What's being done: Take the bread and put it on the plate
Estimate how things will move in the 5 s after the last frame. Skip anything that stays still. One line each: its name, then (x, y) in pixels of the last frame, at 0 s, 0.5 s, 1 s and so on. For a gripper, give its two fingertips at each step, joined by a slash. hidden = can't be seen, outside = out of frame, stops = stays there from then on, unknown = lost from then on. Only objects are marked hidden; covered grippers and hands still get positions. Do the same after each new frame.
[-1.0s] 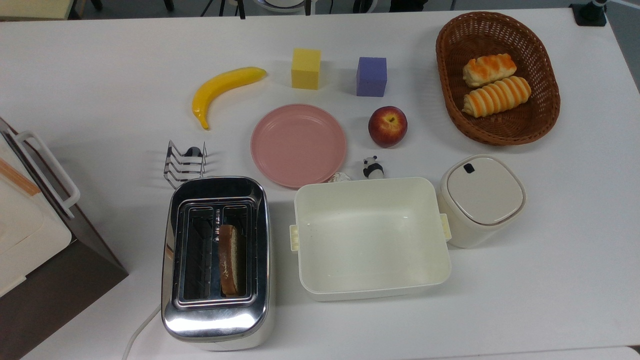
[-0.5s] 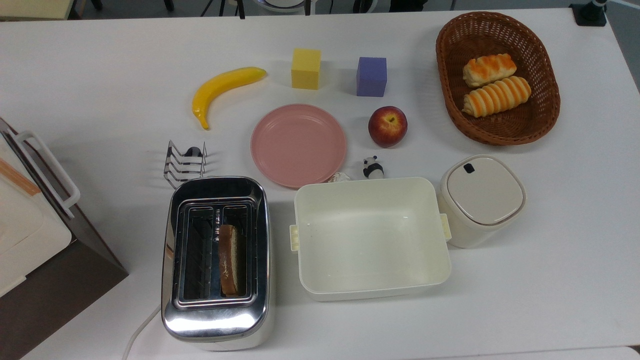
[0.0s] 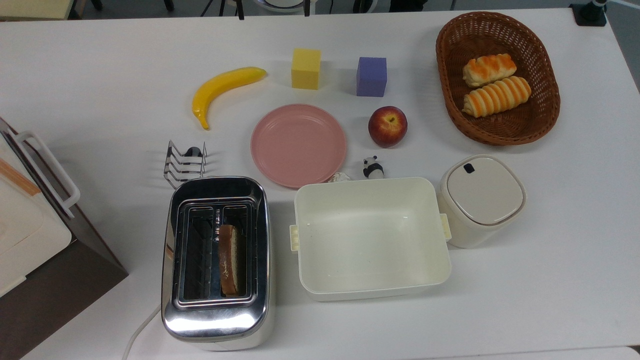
slice of brown bread: (232, 258) (232, 258) (232, 258) (232, 258) (232, 258) (232, 258) (230, 259) (231, 259) (223, 257) (215, 246) (220, 208)
gripper: (243, 16)/(303, 13) (238, 40)/(300, 38) (210, 112)/(272, 113) (180, 173)/(242, 176) (186, 211)/(245, 213) (191, 234)/(242, 236) (222, 244)/(229, 244) (220, 244)/(227, 244) (212, 234)/(218, 234) (202, 210)/(209, 211) (202, 179)/(210, 180)

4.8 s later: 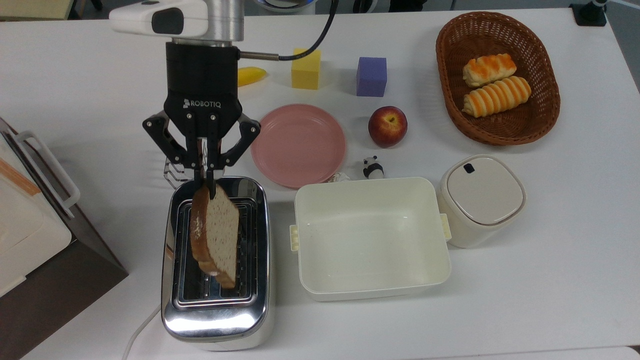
slice of brown bread: (214, 235) (231, 162) (248, 119) (271, 104) (287, 110) (298, 117) (310, 120) (292, 149) stops
gripper: (201, 198)/(208, 198) (212, 134)/(219, 134) (234, 93)/(240, 91) (264, 85)/(269, 83) (282, 97)/(287, 96) (285, 107)/(290, 105) (303, 106)/(308, 105) (286, 111)/(324, 101) (278, 110)/(327, 98) (255, 82)/(309, 74) (238, 34)/(296, 34)

